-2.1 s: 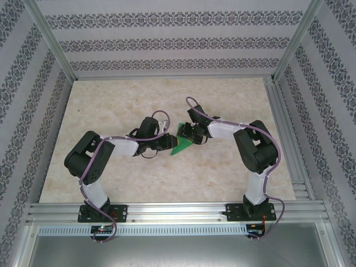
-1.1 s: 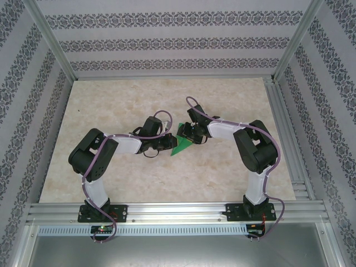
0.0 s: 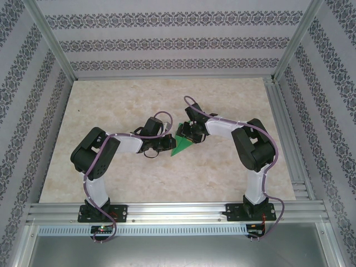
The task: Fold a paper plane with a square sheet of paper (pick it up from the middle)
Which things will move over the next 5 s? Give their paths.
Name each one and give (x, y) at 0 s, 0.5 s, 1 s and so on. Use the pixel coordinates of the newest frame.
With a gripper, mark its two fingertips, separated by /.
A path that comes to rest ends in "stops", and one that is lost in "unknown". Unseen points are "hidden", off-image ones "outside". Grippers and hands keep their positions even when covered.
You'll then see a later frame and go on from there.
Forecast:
robot's right gripper: (180, 137)/(188, 141) (181, 137)/(188, 141) (181, 138)/(189, 141) (181, 138)/(189, 141) (181, 138)/(189, 141) (181, 138)/(189, 141) (180, 132)/(189, 135) (179, 133)/(180, 133) (179, 138)/(179, 138) stops

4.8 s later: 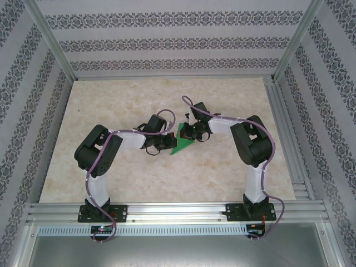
robot's right gripper: (180, 137)/(181, 137) (184, 131)/(185, 132) (187, 128)/(188, 128) (192, 124)/(193, 124) (191, 120)/(192, 120) (179, 136)/(180, 136) (179, 139)/(180, 139) stops

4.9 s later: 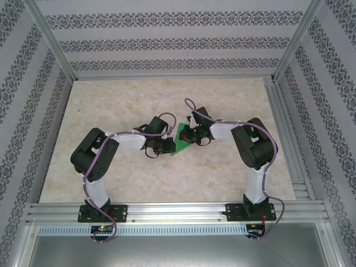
robot's left gripper: (173, 151)/(174, 151) (175, 150)/(177, 150) (173, 153)/(174, 153) (171, 155)/(173, 155) (177, 145)/(178, 144) (175, 149)/(176, 149) (174, 151)/(174, 151) stops
robot's right gripper: (179, 139)/(180, 140) (179, 139)/(180, 140) (179, 139)/(180, 140) (179, 139)/(180, 140) (179, 140)/(180, 140) (179, 139)/(180, 140) (178, 140)/(179, 140) (176, 145)/(176, 145) (179, 138)/(179, 138) (184, 129)/(184, 130) (189, 123)/(189, 124)

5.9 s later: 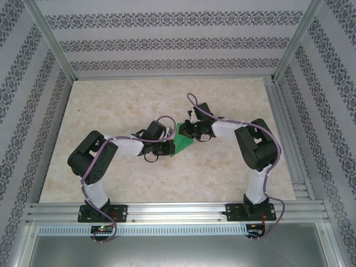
green folded paper: (183, 137) (182, 138) (182, 139) (181, 139) (181, 139) (181, 139) (181, 139) (181, 139) (180, 136) (175, 124) (171, 113)
robot's left gripper: (174, 152)/(174, 152) (174, 152)/(174, 152) (174, 155)/(174, 155) (174, 157)/(174, 157) (173, 159)/(173, 159) (171, 163)/(171, 163) (159, 153)/(167, 152) (159, 142)/(170, 140) (155, 141)/(168, 135) (154, 136)/(165, 129) (163, 128)/(169, 123)
robot's right gripper: (179, 133)/(180, 133) (180, 136)/(181, 136) (179, 137)/(180, 137) (179, 137)/(180, 138) (179, 137)/(180, 138) (179, 137)/(180, 137) (177, 126)/(183, 129) (180, 130)/(187, 133) (178, 132)/(179, 133) (175, 113)/(175, 113) (170, 108)/(170, 108)

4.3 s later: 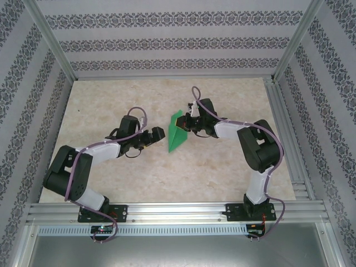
green folded paper: (177, 131) (172, 113) (169, 113) (169, 113) (160, 112) (159, 120) (160, 130) (161, 136) (161, 136) (162, 136) (164, 140)
robot's left gripper: (152, 142)/(164, 135) (159, 133)/(168, 126) (164, 122)/(167, 119) (164, 118)/(165, 117) (159, 118)/(159, 118) (152, 124)/(153, 125) (159, 132)/(164, 135) (154, 132)/(170, 134) (124, 141)/(140, 132) (126, 139)/(141, 130) (135, 140)/(147, 133)
robot's right gripper: (175, 124)/(175, 124) (172, 108)/(172, 108) (168, 107)/(168, 108) (168, 108)/(168, 108) (182, 105)/(185, 110) (198, 111)/(207, 117) (206, 115)/(215, 121) (197, 119)/(207, 123) (151, 135)/(158, 135) (156, 140)/(162, 140) (162, 145)/(167, 144)

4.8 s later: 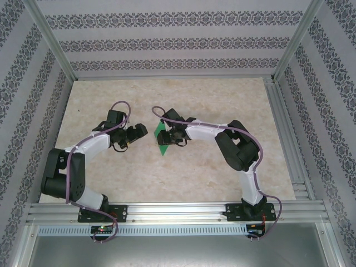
green folded paper: (163, 137) (166, 145) (167, 145) (167, 142) stops
robot's left gripper: (132, 141)/(145, 133) (153, 132)/(159, 129) (165, 132)/(167, 131) (159, 131)/(162, 130) (151, 130)/(158, 127) (147, 140)/(156, 135) (148, 145)/(158, 139) (151, 146)/(160, 141) (151, 146)/(160, 140) (152, 146)/(161, 140) (156, 147)/(165, 142)
robot's right gripper: (160, 142)/(166, 142) (166, 152)/(170, 150) (163, 152)/(165, 152) (172, 151)/(175, 151) (173, 143)/(176, 143) (170, 140)/(173, 139) (174, 139)/(177, 139) (172, 135)/(178, 135) (169, 144)/(172, 144) (173, 141)/(176, 141) (174, 141)/(177, 142)

